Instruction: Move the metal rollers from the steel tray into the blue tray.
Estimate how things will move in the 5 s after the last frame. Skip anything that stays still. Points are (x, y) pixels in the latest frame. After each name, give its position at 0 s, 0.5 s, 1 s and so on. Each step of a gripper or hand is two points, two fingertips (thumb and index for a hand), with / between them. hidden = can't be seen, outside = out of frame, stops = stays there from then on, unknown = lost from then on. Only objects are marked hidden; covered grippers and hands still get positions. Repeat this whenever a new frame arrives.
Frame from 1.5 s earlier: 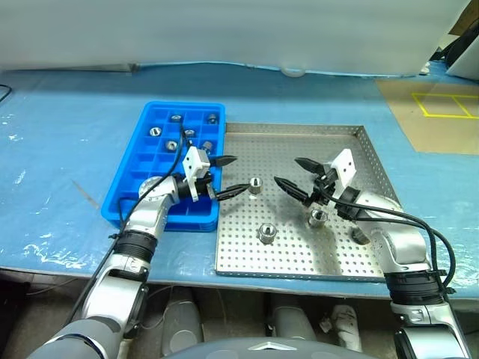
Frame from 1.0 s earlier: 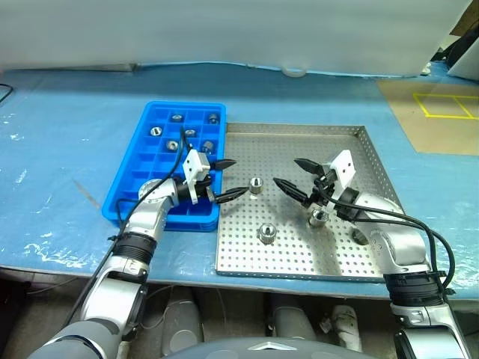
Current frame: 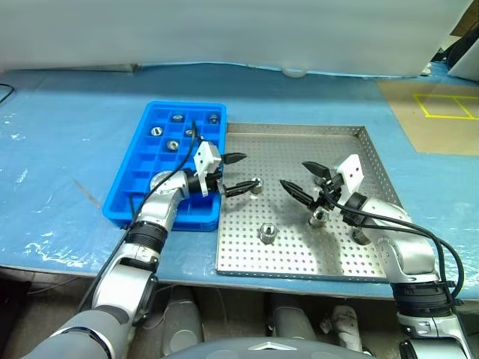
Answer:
metal roller: (255, 185) (256, 178) (256, 170) (252, 146) (187, 124) (152, 153) (150, 160) (135, 167) (126, 172) (133, 170) (148, 162)
metal roller: (268, 233) (267, 233) (266, 233) (265, 233) (269, 235) (272, 236) (272, 236) (263, 233) (257, 231) (233, 211) (194, 180)
metal roller: (319, 218) (318, 217) (317, 217) (316, 217) (320, 220) (323, 222) (323, 222) (311, 218) (304, 213) (309, 215) (320, 220)
metal roller: (322, 179) (321, 178) (320, 178) (319, 178) hidden (329, 181) (331, 181) (316, 177) (306, 173) hidden hidden
left gripper: (247, 156)/(259, 182) (253, 157)/(262, 177) (259, 158)/(265, 171) (257, 140)/(261, 147) (186, 116)/(194, 119) (148, 146)/(158, 147) (180, 131)/(207, 135) (269, 172)/(272, 200) (281, 226)/(272, 247) (258, 211)/(256, 223) (208, 167)/(214, 175)
right gripper: (302, 163)/(280, 180) (302, 164)/(279, 181) (301, 164)/(278, 182) (296, 161)/(274, 180) (277, 160)/(258, 181) (270, 165)/(254, 187) (278, 164)/(259, 185) (320, 182)/(296, 201) (358, 197)/(328, 214) (340, 191)/(312, 209) (288, 173)/(269, 195)

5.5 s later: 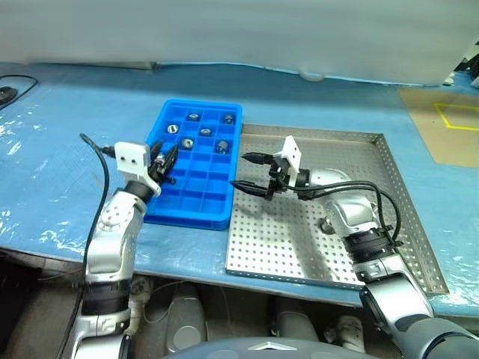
metal roller: (159, 157) (162, 157) hidden (150, 160) (149, 160) (148, 161) hidden hidden hidden hidden (201, 146)
metal roller: (159, 161) (143, 187) (175, 169) (200, 159) (215, 157) (230, 155) (220, 156) (200, 162) (179, 167) (184, 170) (194, 174)
metal roller: (329, 224) hidden (327, 221) (322, 220) (321, 220) (320, 221) (332, 228) (352, 240) (372, 253) (374, 253) (364, 246)
metal roller: hidden hidden (334, 180) hidden hidden hidden hidden hidden (394, 216) (391, 214) (388, 212)
metal roller: (371, 209) (372, 209) hidden hidden hidden hidden hidden hidden (422, 251) (420, 248) (418, 246)
left gripper: (162, 141)/(177, 144) (137, 166)/(156, 168) (174, 145)/(199, 153) (203, 132)/(223, 144) (221, 127)/(233, 141) (238, 122)/(242, 138) (214, 127)/(222, 143) (176, 150)/(195, 163) (138, 172)/(167, 183) (149, 172)/(177, 185) (177, 165)/(200, 182)
right gripper: (241, 156)/(230, 182) (235, 159)/(225, 186) (262, 158)/(247, 183) (271, 157)/(255, 178) (254, 154)/(241, 171) (236, 151)/(226, 164) (221, 151)/(210, 162) (201, 156)/(190, 168) (180, 161)/(170, 174) (183, 160)/(172, 176) (206, 155)/(193, 174)

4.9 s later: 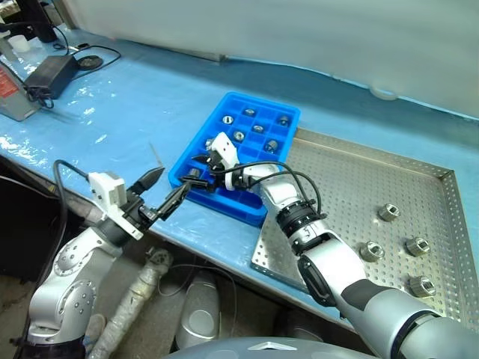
metal roller: (210, 144) (163, 155) (136, 166) (115, 177) (92, 190) (90, 191) hidden hidden hidden (160, 156) (155, 158)
metal roller: (194, 174) hidden (119, 208) (104, 219) (84, 236) (84, 238) hidden hidden hidden hidden (139, 196)
metal roller: (372, 251) (331, 224) (310, 211) (294, 205) (278, 199) (278, 200) (254, 189) (212, 170) (175, 160) (173, 175) hidden
metal roller: (388, 212) hidden (308, 171) (294, 166) hidden (276, 162) hidden hidden hidden hidden hidden
metal roller: (418, 246) hidden (338, 192) (323, 184) (304, 177) (304, 176) hidden hidden hidden hidden hidden
left gripper: (165, 168)/(190, 184) (226, 155)/(242, 175) (275, 172)/(283, 196) (300, 190)/(307, 218) (296, 183)/(303, 210) (285, 187)/(290, 214) (257, 180)/(265, 200) (210, 162)/(225, 173) (170, 151)/(190, 155) (162, 158)/(190, 160) (219, 145)/(241, 161)
right gripper: (192, 158)/(180, 178) (265, 143)/(244, 158) (332, 155)/(304, 167) (367, 170)/(333, 179) (371, 175)/(336, 184) (366, 175)/(332, 184) (336, 169)/(308, 181) (289, 159)/(268, 176) (249, 150)/(235, 172) (249, 150)/(235, 172) (292, 143)/(270, 157)

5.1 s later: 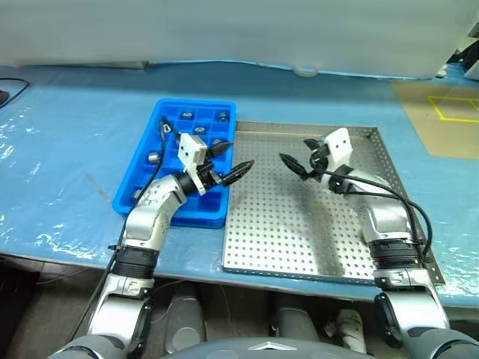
metal roller: (153, 158) (139, 164) (138, 164) (141, 163) (164, 154) (171, 152) (172, 151) (175, 150) (177, 150) hidden hidden
metal roller: (139, 196) (126, 203) (125, 203) hidden hidden (154, 187) (155, 186) hidden hidden hidden (138, 196)
metal roller: hidden (157, 187) hidden hidden (178, 178) (185, 177) (186, 176) (188, 175) (192, 174) hidden (169, 182)
metal roller: hidden (317, 174) (306, 162) (284, 135) (226, 138) (222, 142) (227, 158) (231, 163) (235, 162) hidden (216, 165)
metal roller: hidden (346, 195) hidden hidden hidden hidden hidden (258, 166) (252, 165) (239, 163) (238, 162)
left gripper: (234, 142)/(254, 161) (259, 149)/(275, 174) (244, 145)/(261, 170) (221, 141)/(239, 163) (179, 159)/(204, 178) (165, 165)/(192, 184) (177, 162)/(202, 182) (188, 158)/(212, 179) (203, 157)/(226, 179) (222, 156)/(242, 179) (228, 156)/(245, 179)
right gripper: (303, 141)/(279, 153) (345, 156)/(317, 160) (318, 150)/(298, 155) (283, 129)/(269, 135) (224, 132)/(214, 144) (222, 135)/(211, 147) (228, 137)/(214, 155) (237, 138)/(223, 161) outside outside outside
human hand: outside outside outside outside outside outside outside (207, 76)/(187, 72) (172, 151)/(162, 150) (160, 156)/(149, 157) outside

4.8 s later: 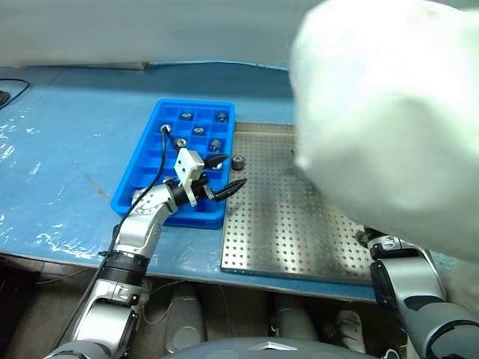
metal roller: hidden (298, 244) (298, 244) (297, 244) (296, 245) (296, 245) (294, 244) (292, 243) (289, 243) (287, 242) (291, 245)
metal roller: (138, 196) (138, 196) (138, 196) (136, 197) (133, 198) (132, 200) (129, 202) (126, 204) (122, 206) stops
metal roller: (169, 182) (169, 182) (169, 182) (167, 183) (165, 184) hidden (161, 186) (158, 187) (154, 189) (151, 190) (156, 189)
metal roller: (216, 165) (216, 165) (216, 165) (214, 165) (211, 165) hidden hidden hidden (200, 166) (196, 167) hidden
metal roller: (238, 162) (238, 162) (239, 162) (241, 162) hidden (304, 189) (303, 188) (299, 187) (294, 187) (288, 175) (255, 142)
left gripper: (229, 156)/(246, 179) (226, 156)/(244, 179) (228, 159)/(245, 183) (233, 162)/(249, 187) (239, 163)/(254, 189) (248, 163)/(263, 189) (267, 163)/(280, 190) (286, 164)/(299, 191) (296, 169)/(308, 194) (291, 166)/(301, 181) (259, 135)/(268, 142)
right gripper: outside (312, 140)/(288, 154) outside outside (323, 149)/(297, 163) (324, 151)/(298, 165) (339, 147)/(311, 159) (365, 139)/(332, 148) (381, 137)/(346, 143) (368, 139)/(334, 146) (324, 131)/(296, 142)
human hand: outside (295, 247)/(308, 264) (269, 206)/(272, 211) (243, 165)/(237, 158) outside (442, 123)/(400, 99) outside outside outside outside outside

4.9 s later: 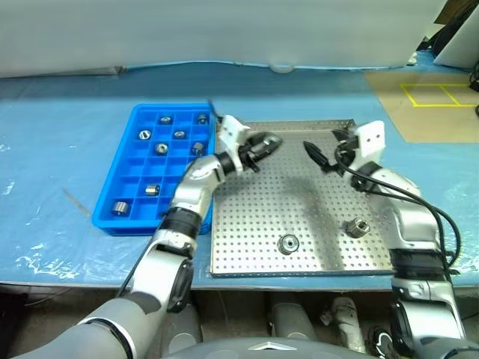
metal roller: (289, 244) (301, 249) (310, 253) (307, 251) (301, 248) (294, 245) (289, 242) (289, 239) (292, 226) (280, 185) (227, 144)
metal roller: (153, 190) (169, 183) (181, 178) (178, 179) (169, 182) (160, 185) (154, 189) (152, 191) (150, 192) stops
metal roller: hidden hidden (227, 162) (223, 162) (214, 164) (205, 165) (200, 166) (198, 167) (194, 168) (193, 168) (197, 167)
metal roller: (268, 141) (203, 146) (154, 151) (164, 156) hidden hidden (138, 166) (136, 168) (132, 169) stops
left gripper: (272, 134)/(281, 141) (203, 140)/(214, 143) (149, 143)/(165, 144) (158, 139)/(188, 141) (212, 160)/(229, 171) (269, 187)/(274, 210) (301, 211)/(295, 241) (299, 226)/(291, 252) (304, 221)/(303, 239) (288, 178)/(293, 192) (227, 135)/(240, 142)
right gripper: (332, 131)/(303, 141) (292, 131)/(270, 146) (260, 131)/(243, 150) (260, 134)/(242, 154) (280, 151)/(261, 171) (314, 171)/(293, 189) (339, 187)/(316, 203) (345, 191)/(321, 207) (343, 188)/(319, 204) (333, 183)/(309, 200) (310, 175)/(290, 194)

